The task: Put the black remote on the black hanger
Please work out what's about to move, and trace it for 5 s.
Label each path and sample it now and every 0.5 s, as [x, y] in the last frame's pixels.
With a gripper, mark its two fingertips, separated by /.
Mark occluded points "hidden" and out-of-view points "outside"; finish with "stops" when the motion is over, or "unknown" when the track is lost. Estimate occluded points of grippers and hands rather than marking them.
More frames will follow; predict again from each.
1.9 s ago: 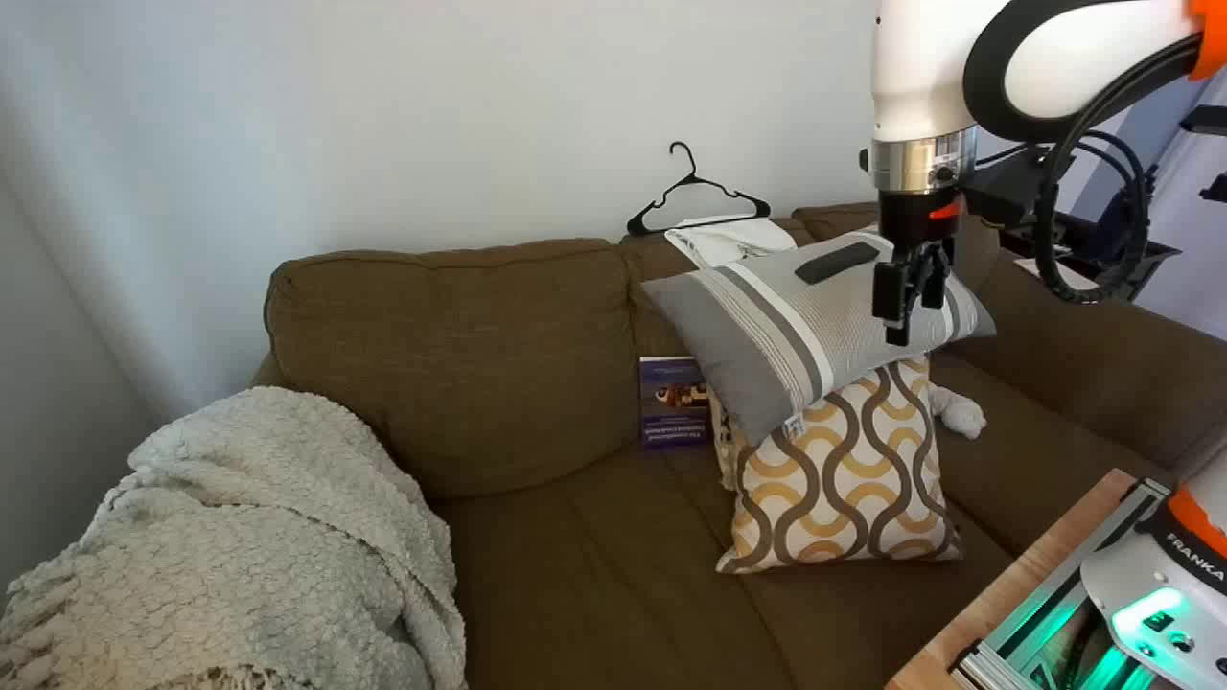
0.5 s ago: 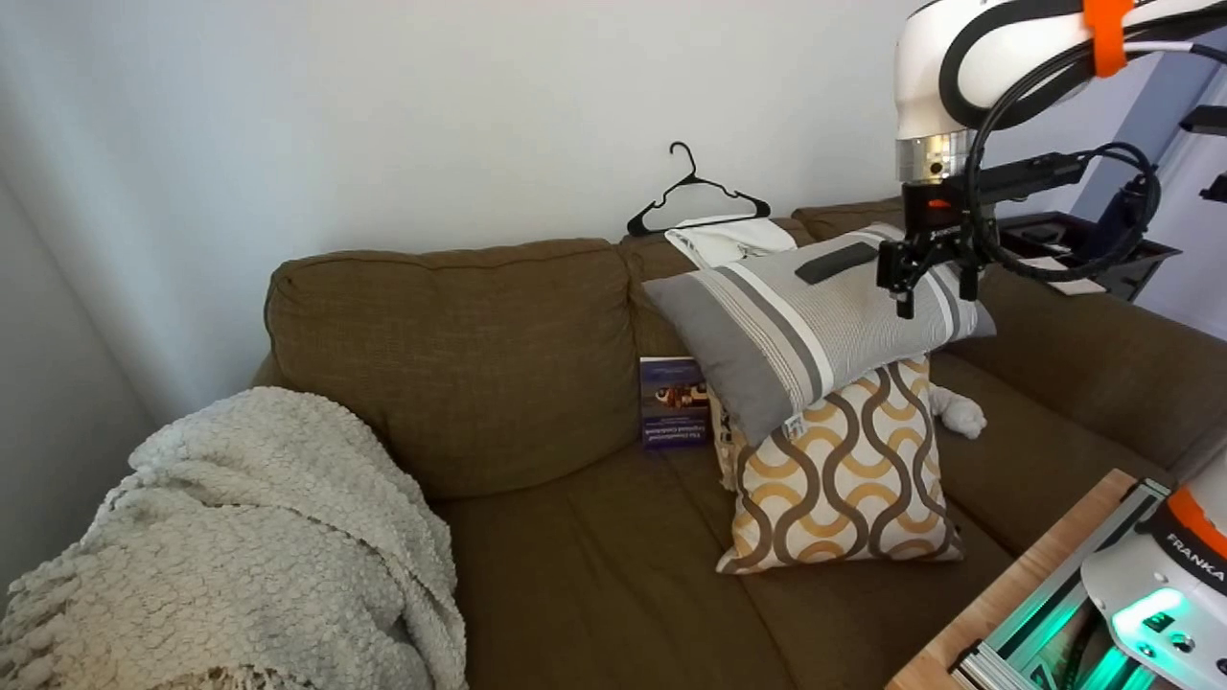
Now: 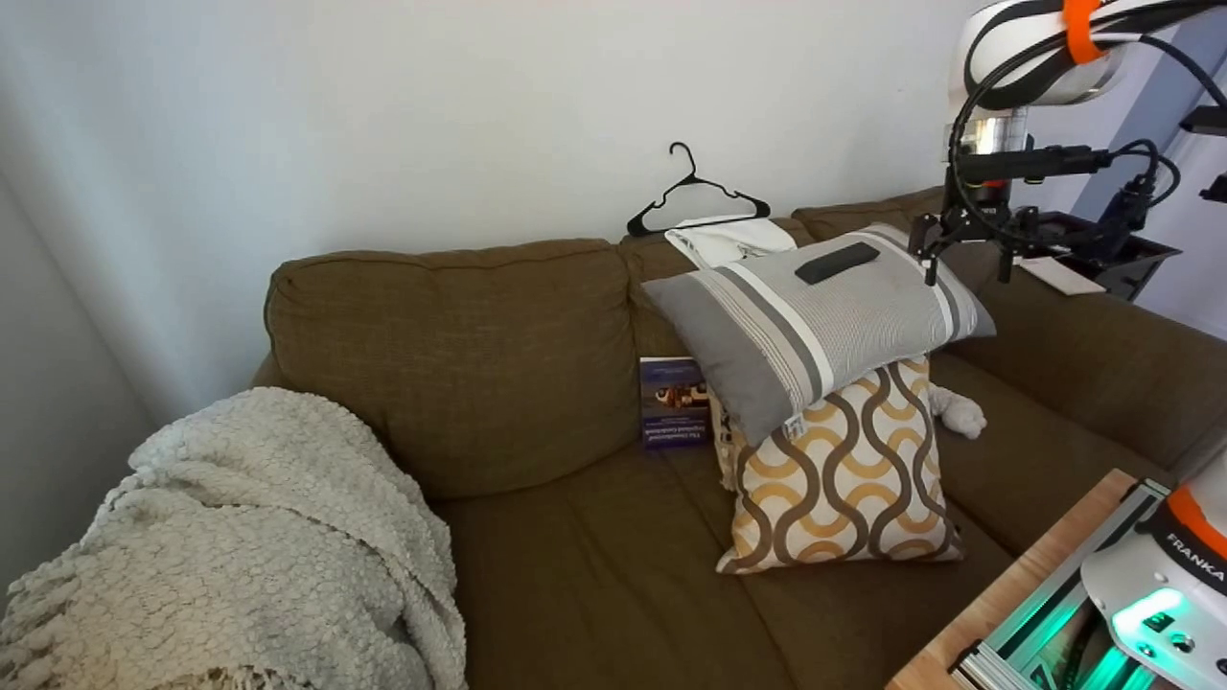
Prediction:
gripper: [1001, 282]/[934, 286] [986, 259]/[921, 256] [963, 253]/[900, 245] [909, 248]/[859, 229] [906, 258]/[860, 237] [902, 257]/[857, 236] [868, 261]/[829, 240] [845, 258]/[807, 239] [847, 267]/[808, 248] stops

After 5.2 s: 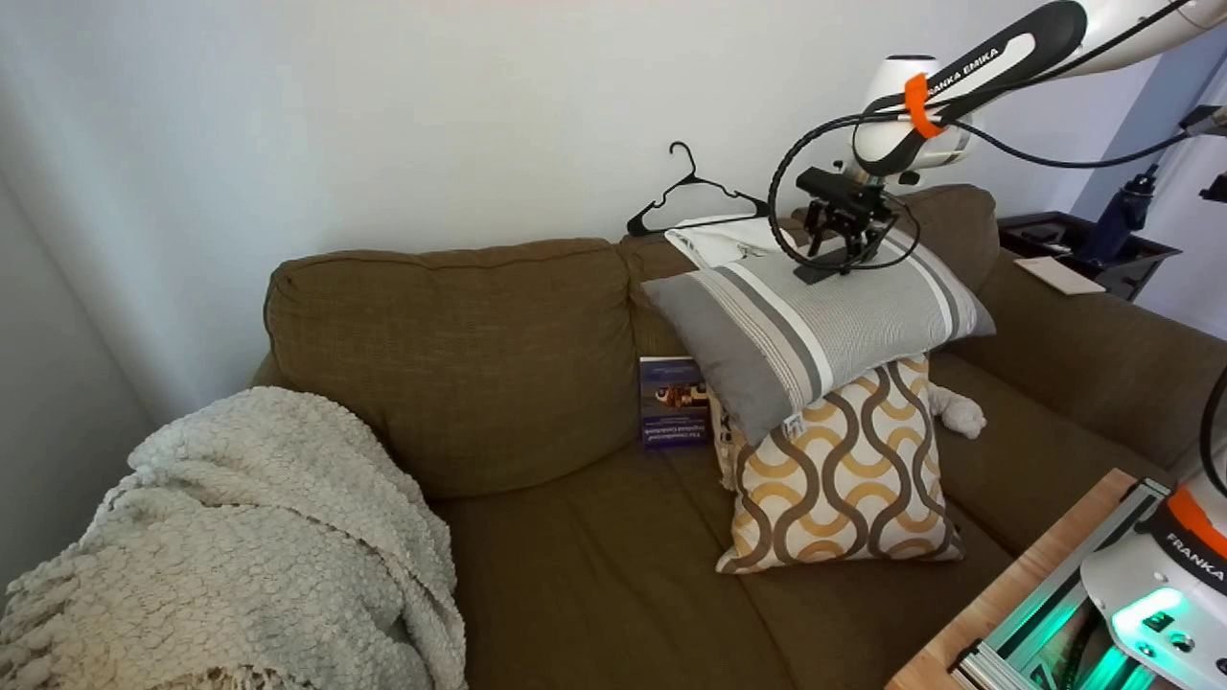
black remote: [834, 263] [830, 253] [832, 217] [830, 191] [809, 187] [777, 181] [757, 187] [739, 195] [721, 203] [716, 210] [713, 213]
gripper: [844, 273]/[813, 256] [840, 265]/[820, 253] [837, 232]/[820, 217] [828, 203]/[815, 186] [824, 203]/[811, 186] [779, 193]/[769, 175] [754, 209]/[744, 193] [748, 208]/[738, 192] [726, 214]/[718, 198] [720, 222]/[713, 205] [715, 224]/[707, 207]

